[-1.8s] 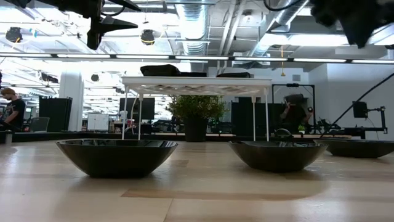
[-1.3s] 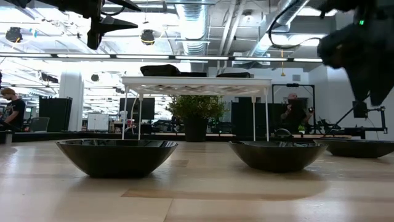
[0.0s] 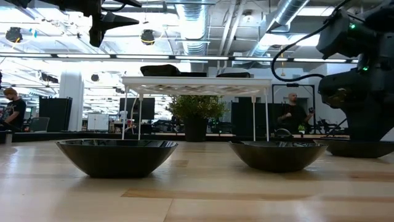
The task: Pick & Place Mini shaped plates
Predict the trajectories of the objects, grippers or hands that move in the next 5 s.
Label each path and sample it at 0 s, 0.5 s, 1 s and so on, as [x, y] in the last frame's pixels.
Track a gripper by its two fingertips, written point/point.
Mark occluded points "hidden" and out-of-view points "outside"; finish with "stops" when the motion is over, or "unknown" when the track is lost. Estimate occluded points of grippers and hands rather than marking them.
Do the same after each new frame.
black mini bowl: [357, 148] [352, 130] [297, 28] [254, 46] [238, 65] [235, 75] stops
robot's left gripper: [140, 46]/[142, 33] [140, 45]/[142, 32] [140, 44]/[142, 31] [140, 44]/[142, 31] [140, 44]/[142, 31] [141, 43]/[142, 29] [141, 42]/[142, 29] [141, 42]/[142, 29] [141, 41]/[142, 29] [141, 41]/[142, 29] [141, 38]/[141, 25]
robot's right gripper: [352, 150]/[359, 153] [353, 130]/[353, 130] [304, 40]/[304, 40] [257, 48]/[257, 48] [241, 76]/[241, 76] [241, 80]/[242, 80] [241, 64]/[243, 67] [304, 17]/[308, 23] [336, 15]/[344, 23] [312, 78]/[331, 89] [295, 140]/[322, 149]

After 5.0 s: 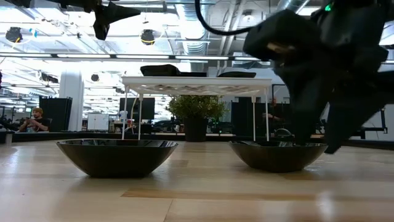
black mini bowl: [278, 156] [278, 156] [284, 154] [280, 97] [263, 31] [249, 45] [240, 63] [238, 71] [238, 73] stops
robot's left gripper: [141, 38]/[141, 25] [141, 36]/[140, 23] [141, 36]/[140, 23] [141, 36]/[140, 23] [141, 35]/[140, 22] [142, 34]/[140, 21] [142, 34]/[140, 21] [142, 33]/[140, 20] [142, 32]/[140, 19] [142, 31]/[140, 17] [141, 28]/[138, 14]
robot's right gripper: [295, 140]/[322, 149] [290, 153]/[310, 160] [296, 157]/[305, 160] [300, 89]/[300, 89] [268, 36]/[268, 36] [246, 50]/[246, 50] [234, 68]/[234, 68] [229, 70]/[229, 70] [229, 68]/[227, 69] [238, 31]/[235, 34] outside

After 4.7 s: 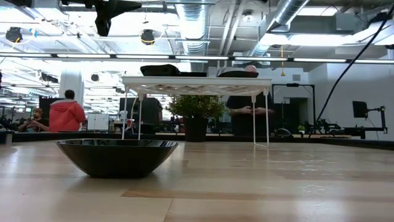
black mini bowl: [117, 158] [117, 158] [117, 158] [117, 158] [117, 158] [115, 159] [116, 159] [124, 160] [154, 115] [202, 1] [243, 48]
robot's left gripper: [142, 31]/[140, 17] [132, 26]/[126, 11] [95, 15]/outside [88, 22]/[74, 7] [88, 24]/[74, 8] [88, 23]/[74, 8] [88, 23]/[74, 8] [88, 23]/[74, 8] [88, 23]/[75, 8] [88, 22]/[75, 7] [88, 20]/[75, 4]
robot's right gripper: outside outside [162, 63]/[170, 74] [144, 108]/[153, 115] [153, 139]/[162, 144] [152, 137]/[161, 144] [154, 142]/[161, 146] [157, 146]/[158, 146] [166, 119]/[166, 119] [207, 14]/[207, 14] [243, 51]/[243, 51]

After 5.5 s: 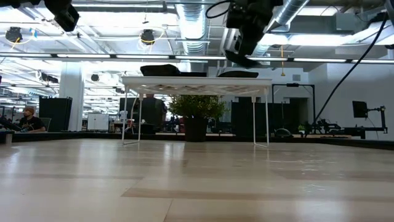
black mini bowl: [242, 60] [239, 69] [239, 73] stops
robot's left gripper: [88, 18]/[75, 2] [89, 15]/outside [89, 14]/outside [89, 13]/outside [79, 4]/outside [73, 24]/[54, 10] [75, 25]/[57, 13] [79, 29]/[62, 17] [82, 42]/[66, 31] [83, 46]/[66, 37] [83, 48]/[66, 39]
robot's right gripper: [239, 60]/[239, 60] [234, 72]/[234, 72] [234, 70]/[233, 70] [228, 54]/[226, 57] [243, 24]/[242, 25] [255, 27]/[255, 27] [288, 37]/[288, 37] [317, 39]/[317, 39] [308, 72]/[308, 72] stops

